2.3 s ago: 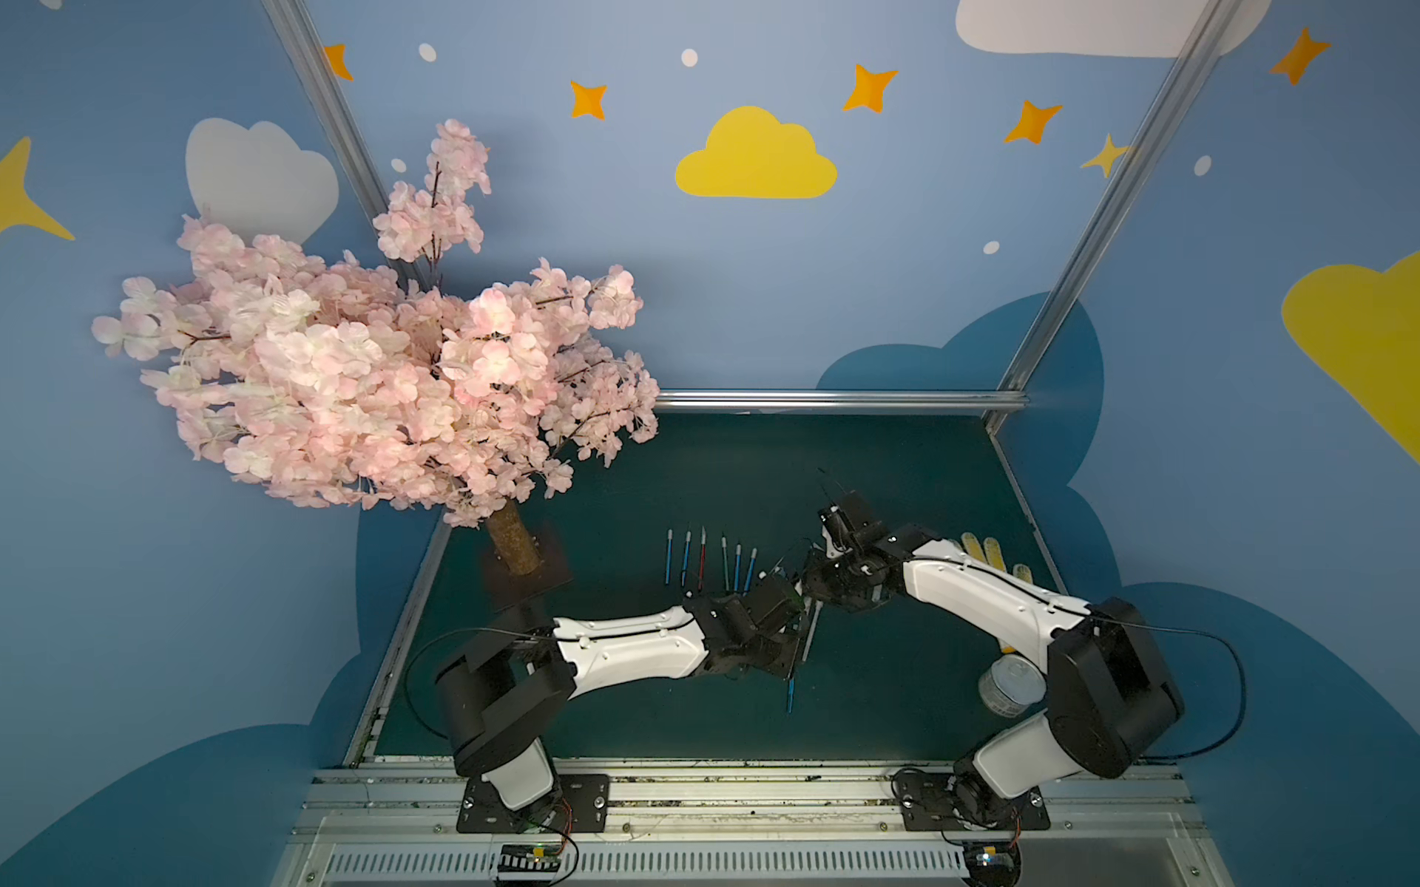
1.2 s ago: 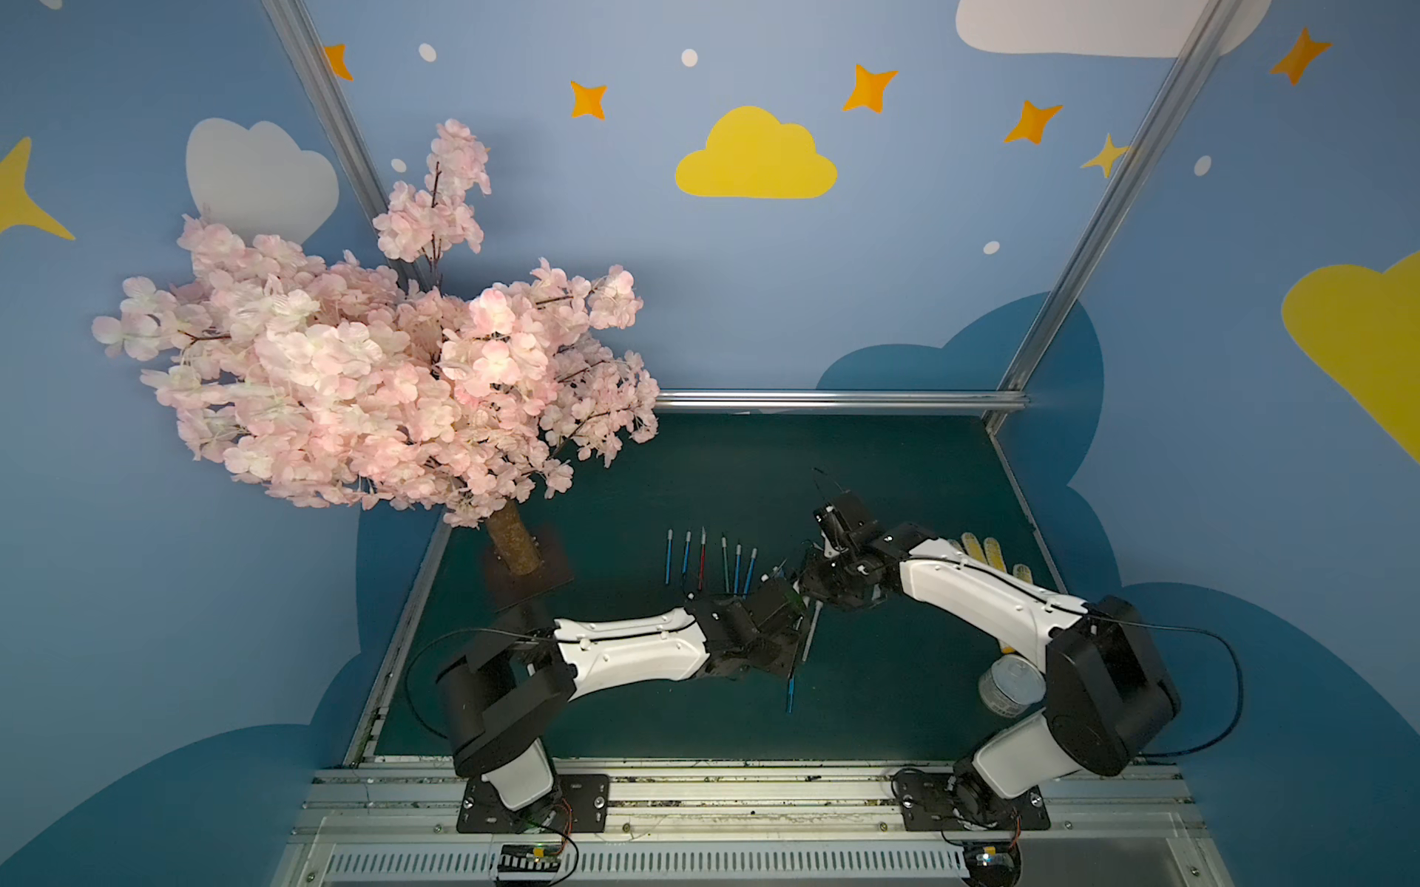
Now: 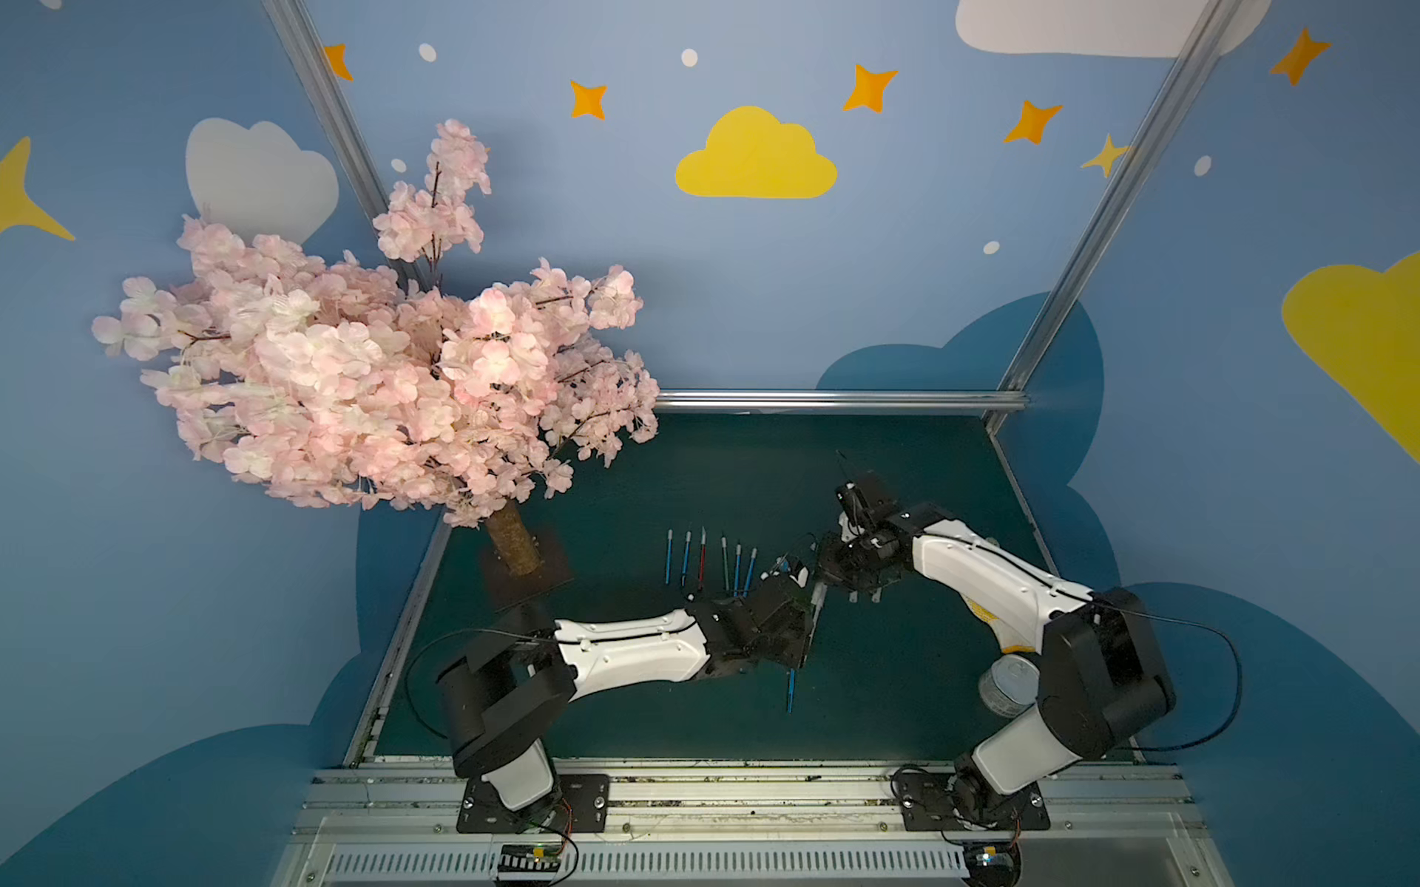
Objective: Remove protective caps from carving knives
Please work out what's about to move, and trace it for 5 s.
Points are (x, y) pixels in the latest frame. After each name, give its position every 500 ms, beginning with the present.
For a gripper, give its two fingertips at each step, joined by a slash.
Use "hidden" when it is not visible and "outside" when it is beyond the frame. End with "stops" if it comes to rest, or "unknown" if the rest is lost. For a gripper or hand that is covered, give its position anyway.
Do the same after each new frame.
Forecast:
green-handled carving knife: (794, 603) (789, 620) (785, 632) (783, 630) (781, 629) (779, 628) (779, 628) (783, 628) (793, 616) (803, 603) (812, 594)
right gripper: (821, 561)/(825, 570) (833, 541)/(837, 550) (841, 528)/(845, 537) (839, 545)/(845, 553) (838, 563)/(844, 570) (837, 577)/(843, 583) stops

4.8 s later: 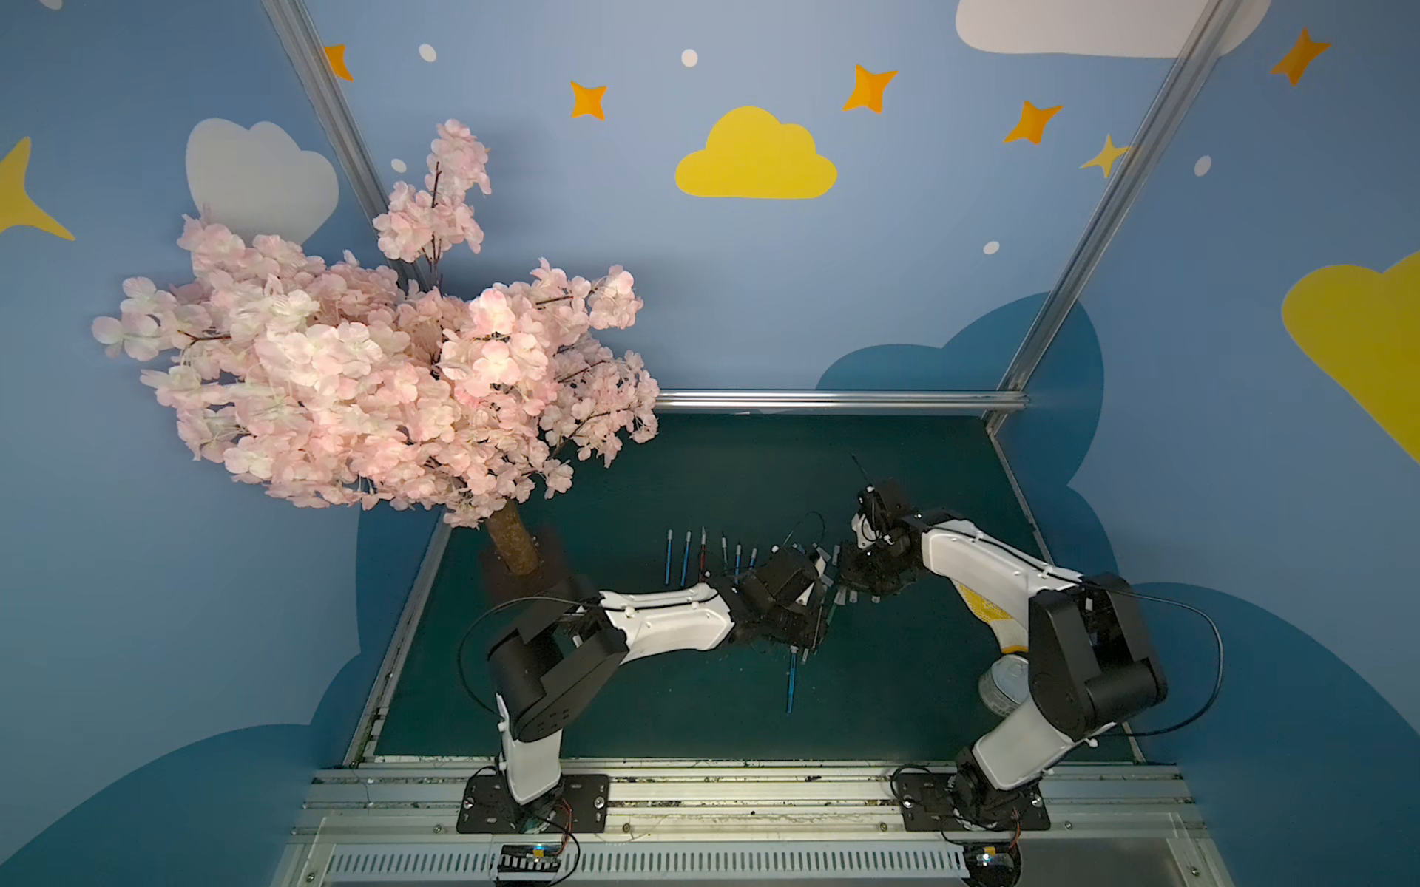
green-handled carving knife: (810, 594) (815, 594) (814, 597) (799, 596) hidden hidden hidden hidden hidden (761, 583) (761, 583)
left gripper: (812, 579)/(821, 583) (817, 579)/(826, 583) (814, 580)/(823, 585) (800, 577)/(809, 581) (778, 571)/(787, 574) (764, 568)/(773, 570) (760, 568)/(772, 571) (757, 568)/(774, 572) (767, 584)/(785, 590) (787, 623)/(805, 631) (792, 639)/(810, 648)
right gripper: (837, 572)/(843, 583) (837, 572)/(843, 583) (838, 571)/(846, 583) (842, 568)/(849, 582) (838, 573)/(845, 587) (833, 577)/(840, 593) (834, 579)/(841, 594) (844, 583)/(849, 599) (851, 590)/(855, 605) (864, 592)/(868, 608) (869, 592)/(874, 608)

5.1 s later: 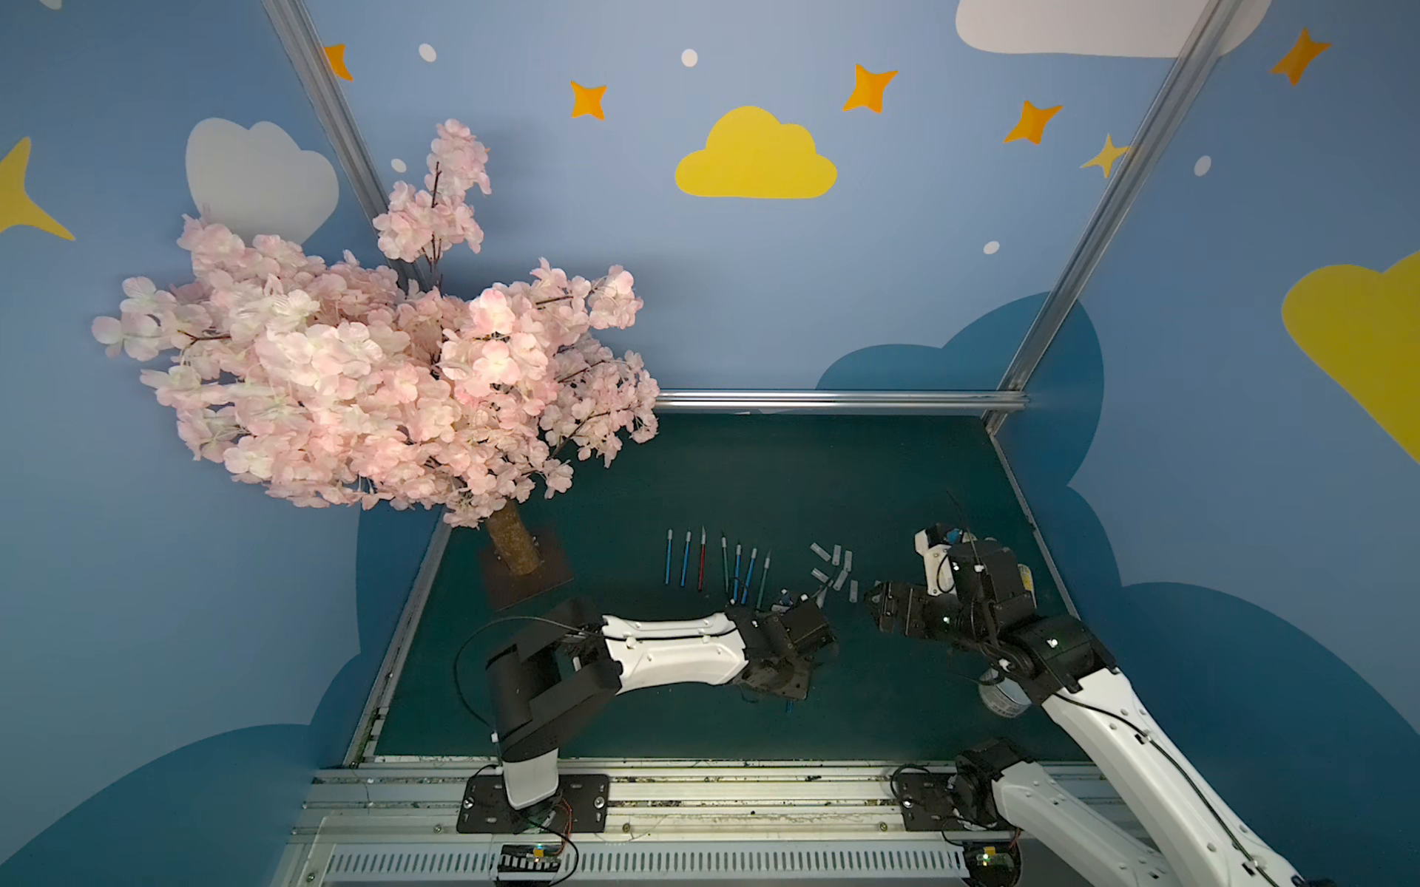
blue-handled carving knife: (792, 672) (792, 672) (782, 672) hidden hidden hidden (768, 632) stops
left gripper: (792, 641)/(810, 650) (790, 645)/(805, 654) (793, 645)/(802, 653) (796, 643)/(803, 650) (796, 641)/(803, 648) (785, 621)/(793, 628) (774, 611)/(783, 616) stops
right gripper: (870, 592)/(874, 608) (870, 592)/(874, 608) (870, 592)/(874, 608) (870, 592)/(874, 608) (867, 592)/(872, 608) (848, 588)/(854, 604) (818, 579)/(825, 594) (794, 582)/(803, 596) stops

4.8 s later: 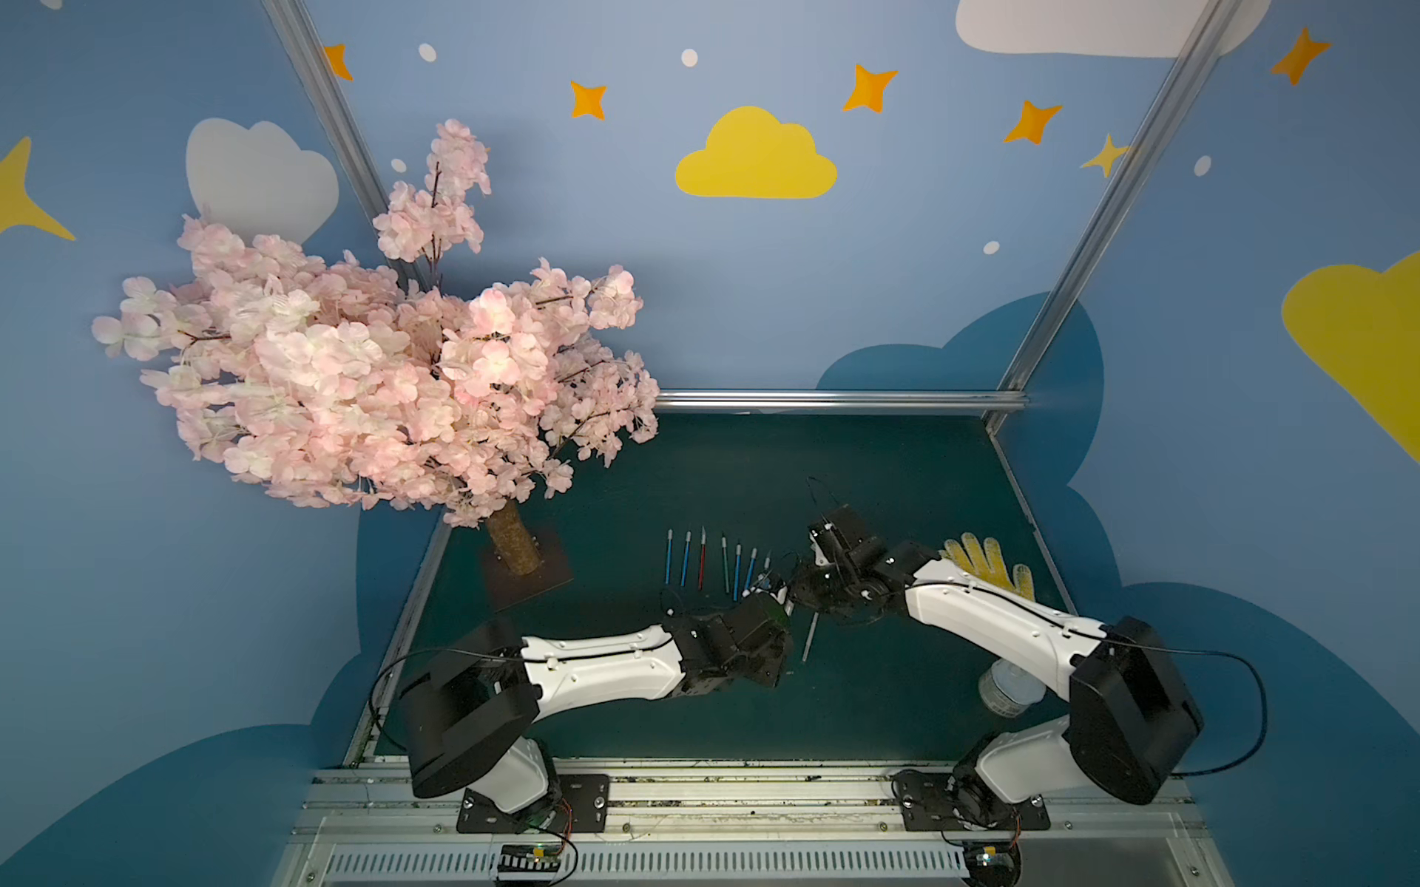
translucent protective cap: (785, 594) (790, 593) (794, 592) (820, 597) (847, 602) (867, 607) stops
right gripper: (785, 588)/(792, 597) (789, 587)/(795, 595) (792, 585)/(799, 594) (818, 589)/(826, 597) (844, 593)/(853, 599) (865, 598)/(874, 603) (863, 596)/(872, 600) (860, 593)/(871, 598) (859, 589)/(870, 596) (856, 583)/(864, 595) (842, 582)/(849, 597)

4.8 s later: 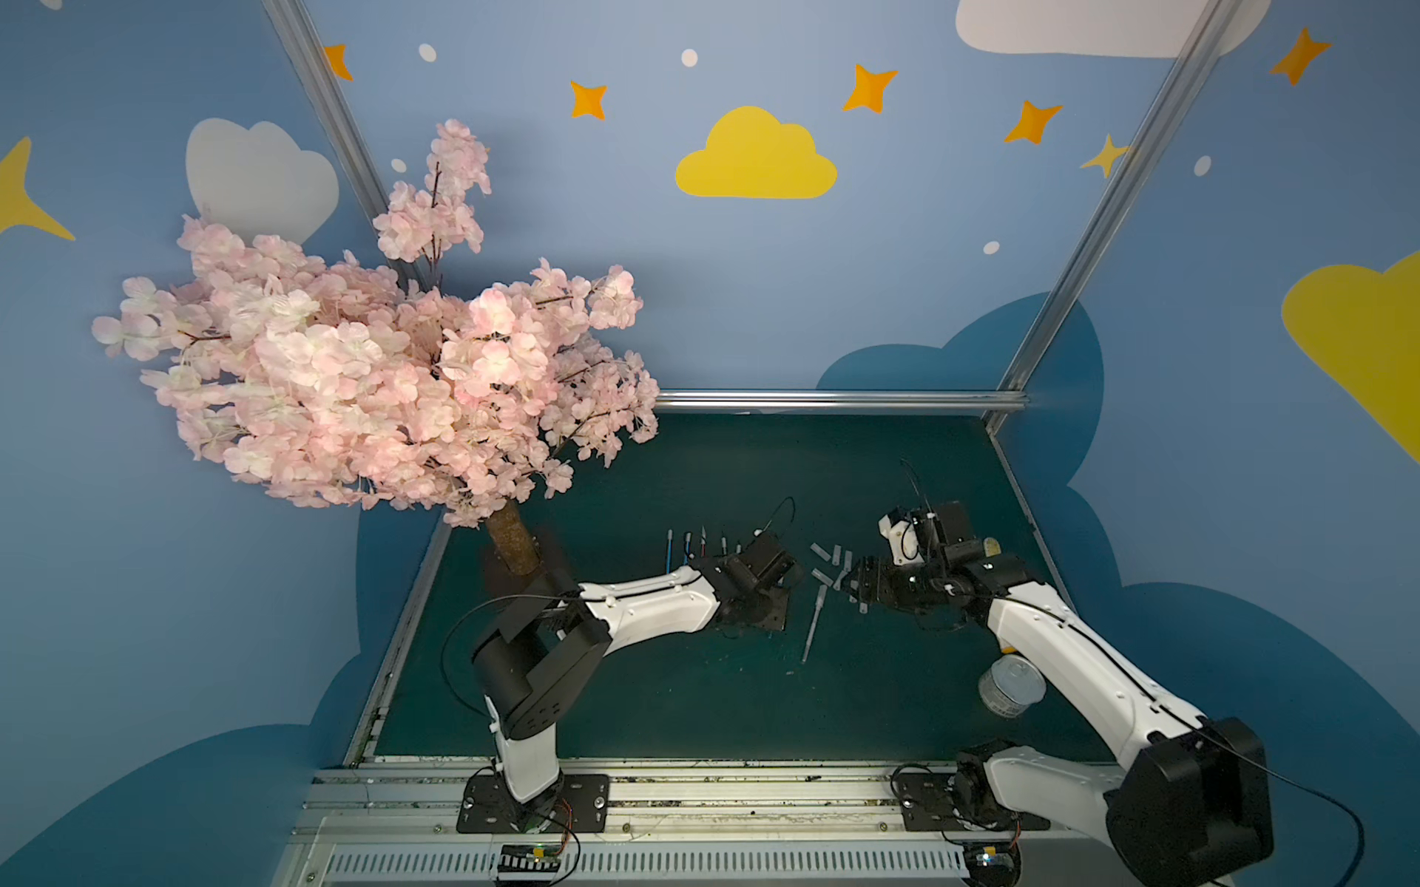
left gripper: (779, 583)/(788, 585) (776, 581)/(785, 583) (774, 581)/(783, 583) (772, 581)/(787, 585) (772, 581)/(790, 585) (800, 591)/(818, 598) (809, 602)/(827, 608) stops

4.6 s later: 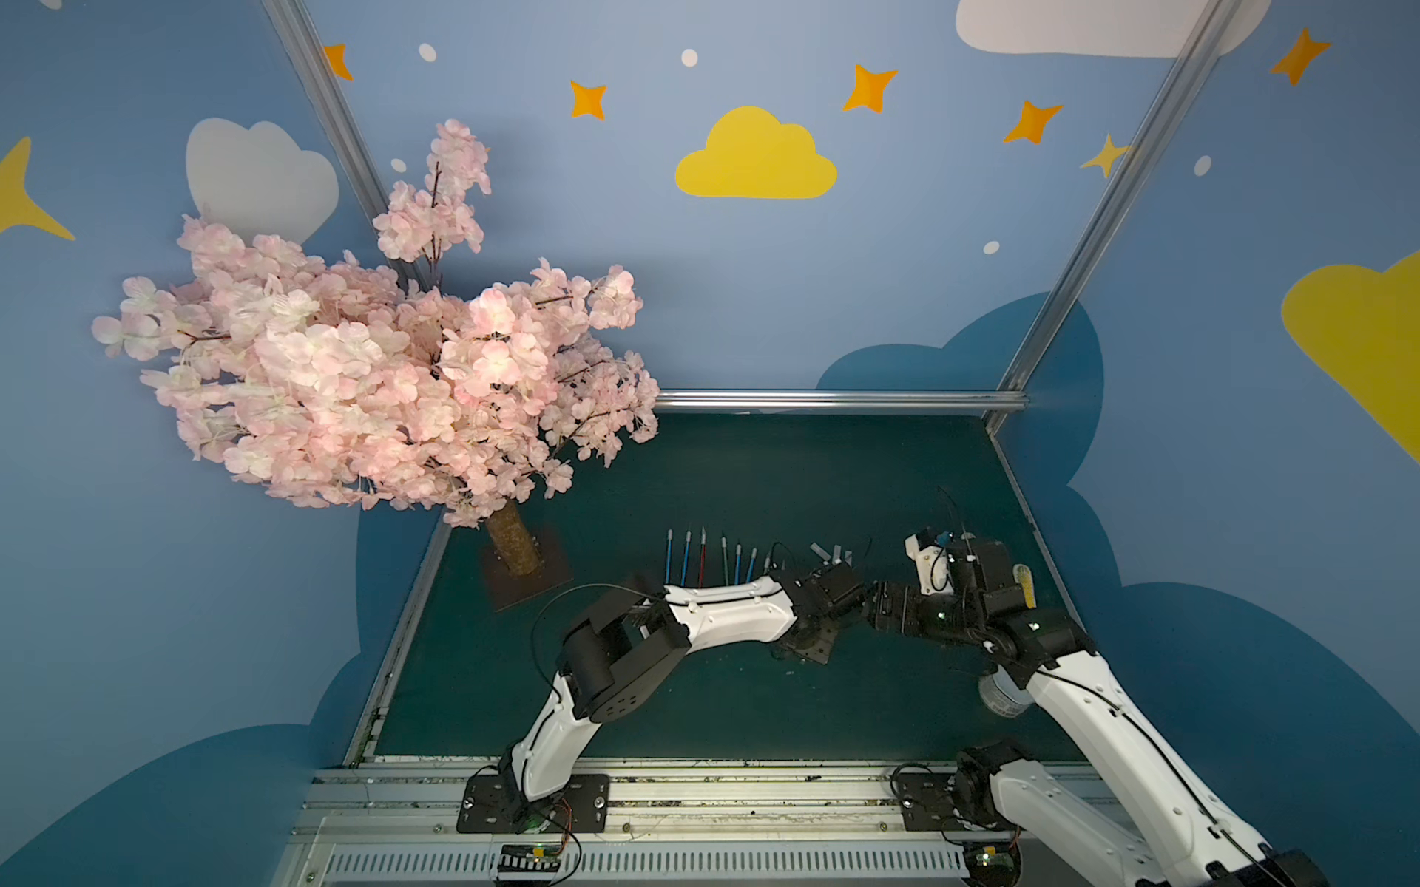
right gripper: (863, 594)/(867, 610) (865, 597)/(869, 612) (866, 599)/(871, 615) (864, 599)/(869, 614) (857, 594)/(862, 609) (849, 589)/(856, 604) (843, 586)/(850, 601) (838, 585)/(845, 599) stops

